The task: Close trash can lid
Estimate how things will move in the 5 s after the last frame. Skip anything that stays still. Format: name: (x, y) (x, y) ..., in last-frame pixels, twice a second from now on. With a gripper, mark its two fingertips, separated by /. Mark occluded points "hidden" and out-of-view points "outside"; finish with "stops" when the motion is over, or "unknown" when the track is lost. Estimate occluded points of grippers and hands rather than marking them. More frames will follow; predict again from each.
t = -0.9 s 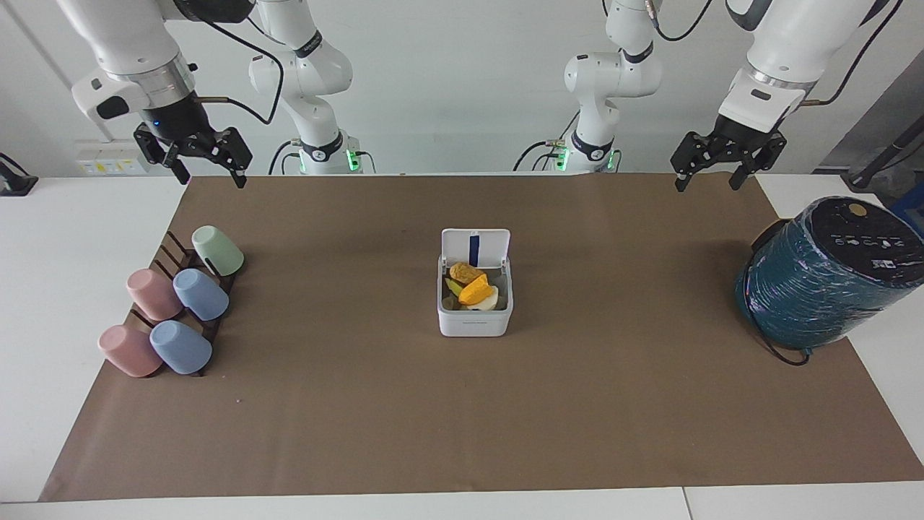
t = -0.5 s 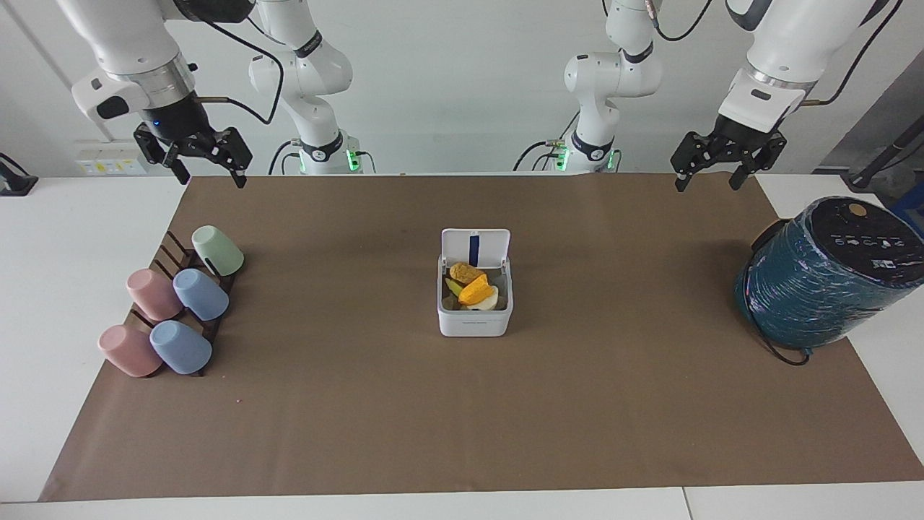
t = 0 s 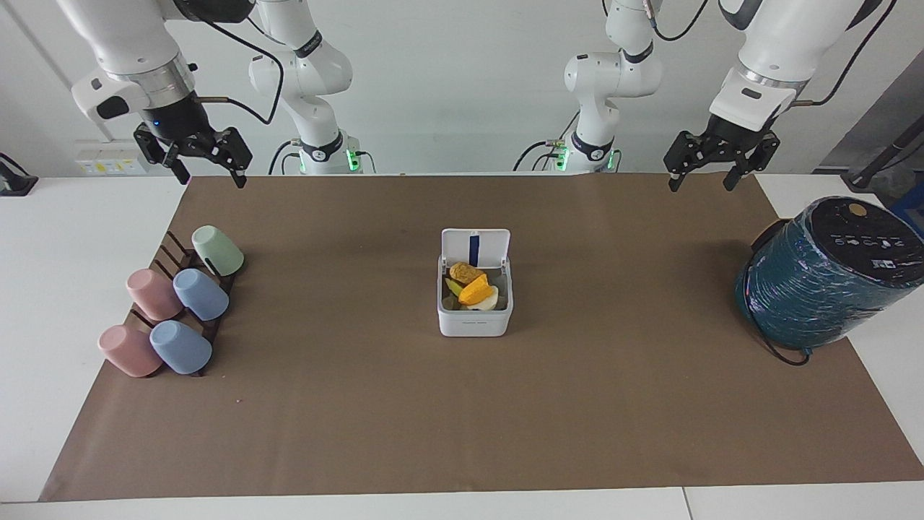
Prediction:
white trash can lid: (475, 247) (475, 247) (475, 247) (475, 248) (475, 252) (475, 259) (474, 277) stops
robot's left gripper: (675, 187)/(726, 185) (613, 202)/(625, 203) (541, 198)/(541, 198) (485, 210)/(486, 210) (483, 243)/(483, 243) (485, 272)/(485, 272) (480, 298)/(480, 298) (480, 297)/(480, 297) (513, 261)/(514, 261) (600, 236)/(625, 238) (652, 214)/(703, 216)

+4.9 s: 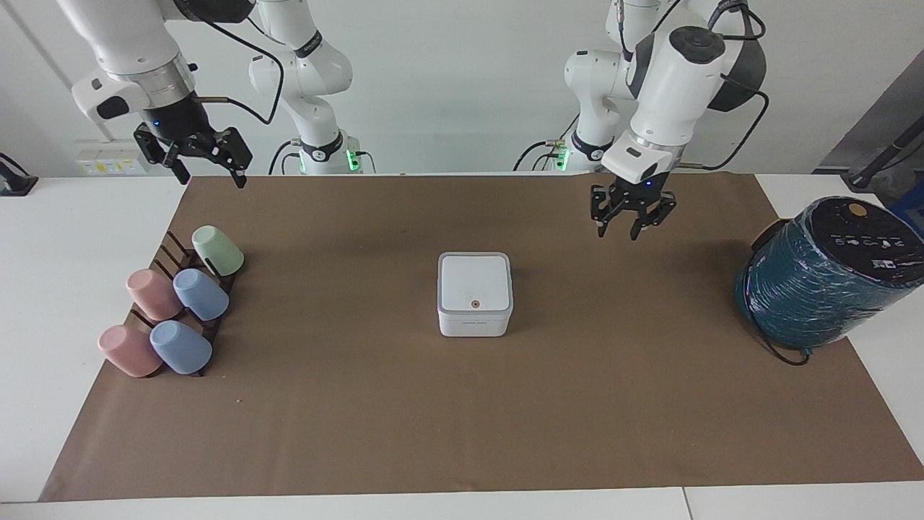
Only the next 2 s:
robot's left gripper: (636, 221)/(685, 223) (687, 197)/(740, 198) (701, 184)/(752, 183) stops

